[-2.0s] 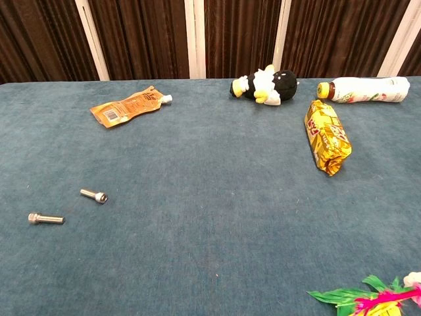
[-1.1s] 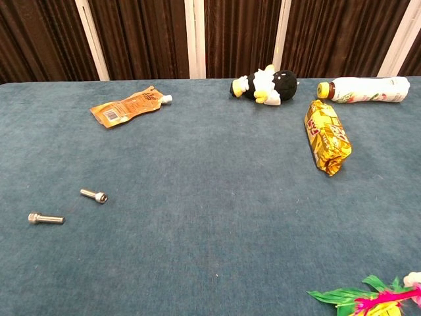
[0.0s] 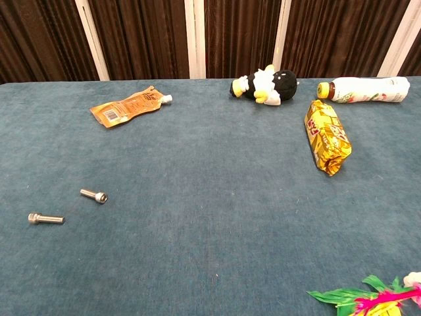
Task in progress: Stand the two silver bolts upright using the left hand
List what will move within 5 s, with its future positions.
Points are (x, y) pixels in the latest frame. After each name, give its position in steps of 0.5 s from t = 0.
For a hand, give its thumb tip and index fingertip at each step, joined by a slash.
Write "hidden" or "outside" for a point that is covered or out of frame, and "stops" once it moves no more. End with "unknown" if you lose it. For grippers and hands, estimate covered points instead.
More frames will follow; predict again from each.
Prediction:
silver bolt: (45, 219) (45, 219) (45, 219) (45, 219) (45, 219) (42, 219) (38, 212) (36, 210) (42, 211) (35, 218) (28, 220)
left robot hand: outside (14, 207)/(34, 181) (43, 221)/(57, 198) (53, 228)/(63, 212) (57, 226)/(63, 215) (56, 226)/(59, 218) (50, 216)/(53, 209) (44, 210)/(46, 202) (45, 207)/(46, 199) (34, 215)/(37, 207) (20, 210)/(29, 202)

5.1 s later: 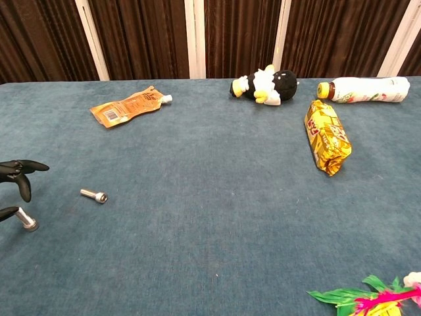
silver bolt: (94, 196) (94, 196) (94, 196) (94, 196) (94, 196) (94, 196) (94, 196) (94, 196) (93, 197) (91, 191) (87, 174)
left robot hand: (17, 209)/(28, 200) (7, 187)/(23, 170) (14, 155)/(29, 135) (42, 162)/(62, 145) (61, 182)/(81, 165) (74, 194)/(89, 180) (78, 197)/(90, 186) (80, 197)/(89, 188) (82, 199)/(90, 191) (81, 190)/(87, 184) (78, 170)/(84, 165)

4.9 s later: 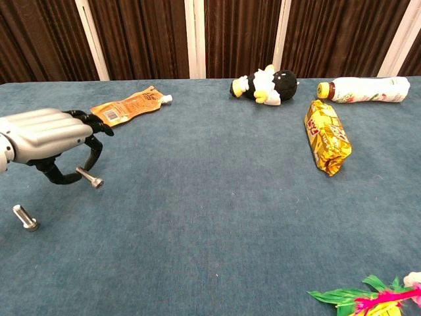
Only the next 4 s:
silver bolt: (90, 178) (75, 157) (74, 155) (77, 163) (79, 169) stops
left robot hand: (80, 175)/(86, 169) (70, 150)/(76, 146) (69, 148)/(76, 144) (72, 156)/(79, 153) (73, 163)/(81, 159) (70, 163)/(92, 161) (67, 155)/(111, 156) (3, 66)/(34, 47) outside

